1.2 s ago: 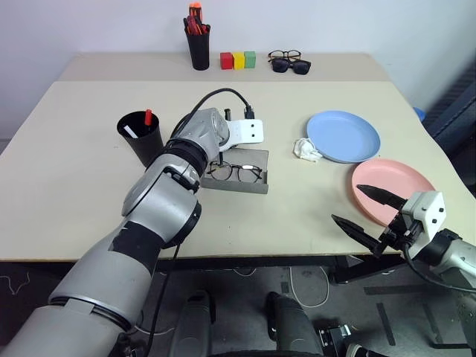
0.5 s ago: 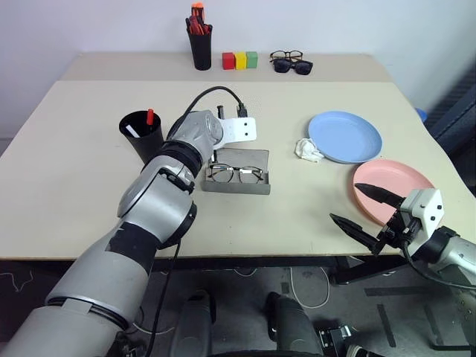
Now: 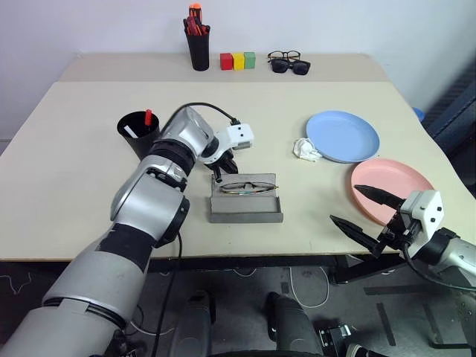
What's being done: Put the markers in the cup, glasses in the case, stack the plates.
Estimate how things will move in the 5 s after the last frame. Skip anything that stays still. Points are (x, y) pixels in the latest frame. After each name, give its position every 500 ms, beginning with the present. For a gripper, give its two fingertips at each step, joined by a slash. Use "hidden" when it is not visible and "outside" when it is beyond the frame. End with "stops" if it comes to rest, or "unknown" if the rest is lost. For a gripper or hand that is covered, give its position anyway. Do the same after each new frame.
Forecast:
grey glasses case: (245, 199) (245, 200) (246, 202) (247, 207) (247, 215) (246, 221) (244, 220) stops
thin-framed eyeglasses: (248, 187) (249, 196) (250, 199) (250, 202) hidden hidden hidden hidden hidden hidden hidden
pink plate: (395, 193) (395, 193) (395, 193) (395, 193) (395, 193) (393, 192) (388, 190) (389, 182) (408, 150) (355, 134) (332, 127)
crumpled white tissue: (307, 150) (307, 150) (307, 150) (307, 150) (307, 150) (305, 150) (301, 149) stops
left gripper: (237, 173)/(234, 178) (238, 171)/(236, 174) (239, 176)/(236, 180) (247, 179)/(245, 183) (263, 179)/(261, 182) (283, 162)/(282, 165) (275, 161)/(280, 192) (266, 168)/(271, 205) (266, 166)/(273, 203) (246, 164)/(260, 197) (234, 162)/(252, 193)
right gripper: (353, 186)/(329, 216) (351, 183)/(327, 212) (352, 185)/(328, 213) (354, 185)/(330, 213) (358, 187)/(333, 214) (370, 189)/(343, 213) (371, 192)/(345, 210) (361, 191)/(352, 197) (375, 158)/(368, 161) (334, 130)/(323, 145) (307, 132)/(294, 150)

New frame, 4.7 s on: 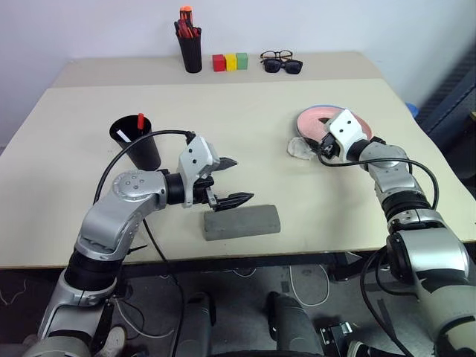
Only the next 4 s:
pink plate: (334, 127) (330, 126) (325, 126) (325, 126) (325, 126) (325, 126) (322, 125) stops
crumpled white tissue: (300, 148) (298, 148) (293, 147) (297, 133) (302, 119) (313, 112) (313, 119) (314, 125) (316, 131)
left gripper: (238, 163)/(254, 195) (231, 161)/(250, 191) (219, 158)/(240, 187) (220, 159)/(241, 187) (221, 159)/(242, 187) (222, 159)/(243, 187) (190, 173)/(215, 199) (159, 188)/(187, 210) (141, 194)/(170, 216)
right gripper: (318, 119)/(305, 138) (299, 141)/(286, 158) (292, 142)/(278, 156) (300, 125)/(290, 138) (307, 108)/(301, 120) (321, 95)/(315, 103) (345, 136)/(336, 146) (369, 176)/(357, 190) (388, 199)/(373, 216)

